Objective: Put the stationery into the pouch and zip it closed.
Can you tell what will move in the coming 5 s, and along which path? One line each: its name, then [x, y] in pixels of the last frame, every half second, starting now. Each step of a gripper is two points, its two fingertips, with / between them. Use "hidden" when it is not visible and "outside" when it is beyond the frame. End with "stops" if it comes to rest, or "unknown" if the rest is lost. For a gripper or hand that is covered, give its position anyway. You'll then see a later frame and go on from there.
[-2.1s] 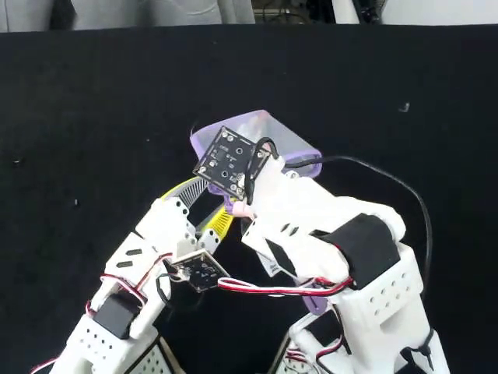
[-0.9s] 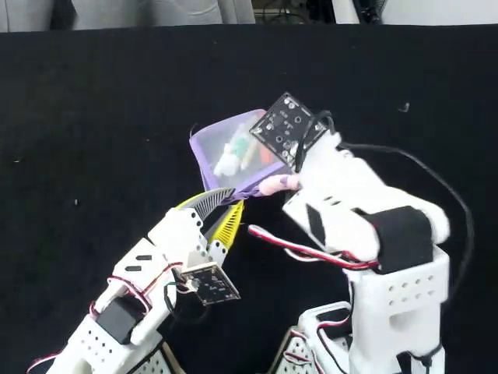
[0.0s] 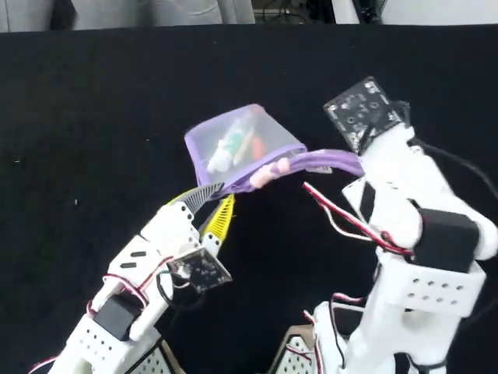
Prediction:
translucent purple zip pouch: [240, 148] [236, 146] [234, 145] [232, 144] [228, 141] stops
left gripper: [224, 183]/[234, 194] [222, 181]/[231, 191] [218, 177]/[228, 187] [212, 171]/[223, 180] [204, 168]/[217, 176] [203, 168]/[216, 176] [204, 170]/[216, 177] stops
right gripper: [350, 165]/[361, 157] [313, 167]/[333, 153] [281, 177]/[310, 158] [253, 203]/[285, 181] [229, 215]/[255, 187] [220, 210]/[241, 182] [217, 207]/[230, 191] [227, 199]/[240, 187] [254, 179]/[267, 166] [261, 175]/[281, 157] [248, 186]/[279, 159]

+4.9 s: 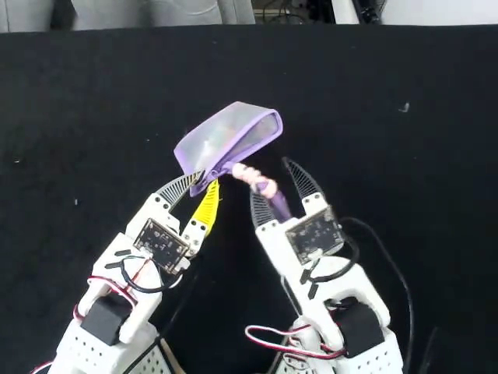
translucent purple zip pouch: [226, 143] [226, 143] [226, 143] [227, 143] [227, 143] [228, 143] [229, 143] [242, 143] [270, 141] [278, 141] [257, 142]
left gripper: [205, 171]/[217, 180] [205, 171]/[216, 181] [205, 171]/[215, 182] [205, 171]/[215, 182] [206, 171]/[216, 182] [207, 172]/[219, 181] [209, 172]/[222, 180] [208, 172]/[219, 179] [204, 172]/[210, 177] [202, 174]/[213, 182] [206, 179]/[235, 199]
right gripper: [251, 184]/[283, 157] [233, 195]/[263, 168] [223, 201]/[243, 179] [222, 201]/[234, 184] [232, 192]/[243, 179] [242, 184]/[254, 172] [251, 175]/[265, 163] [277, 154]/[291, 143] [331, 116]/[347, 108] [347, 95]/[364, 88] [304, 101]/[321, 92]

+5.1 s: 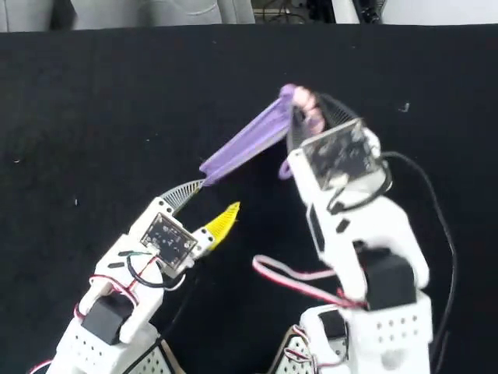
translucent purple zip pouch: [253, 142] [255, 148] [257, 149] [252, 153] [252, 153] [252, 153] [250, 150] stops
left gripper: [206, 180]/[239, 203] [212, 182]/[247, 208] [211, 173]/[245, 199] [203, 175]/[240, 202] [199, 173]/[235, 203] [189, 154]/[226, 179] [198, 160]/[224, 180] [206, 166]/[222, 181] [212, 169]/[221, 182] stops
right gripper: [295, 102]/[313, 93] [281, 124]/[300, 113] [275, 130]/[293, 118] [273, 130]/[290, 118] [273, 130]/[290, 118] [273, 130]/[290, 118] [286, 125]/[303, 113] [299, 119]/[316, 109] [312, 112]/[329, 103] [326, 102]/[342, 94] [334, 95]/[350, 87]

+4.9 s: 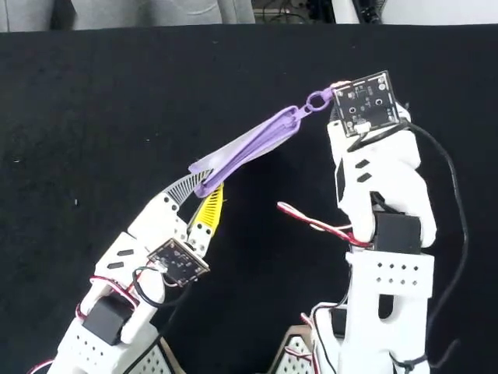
translucent purple zip pouch: [247, 148] [255, 151] [249, 162] [208, 168] [182, 165] stops
left gripper: [213, 169]/[223, 182] [196, 167]/[228, 193] [146, 157]/[191, 179] [97, 153]/[146, 165] [88, 155]/[137, 164] [96, 162]/[143, 170] [101, 183]/[139, 191] [90, 206]/[117, 216] [72, 216]/[95, 220] [87, 224]/[105, 227] [102, 233]/[115, 235]
right gripper: [337, 94]/[352, 87] [321, 96]/[338, 87] [308, 107]/[325, 97] [257, 129]/[272, 115] [244, 221]/[258, 210] [243, 196]/[278, 171] [264, 155]/[307, 116] [291, 147]/[318, 135] [325, 178]/[338, 172] [322, 196]/[334, 192] [319, 215]/[329, 212]

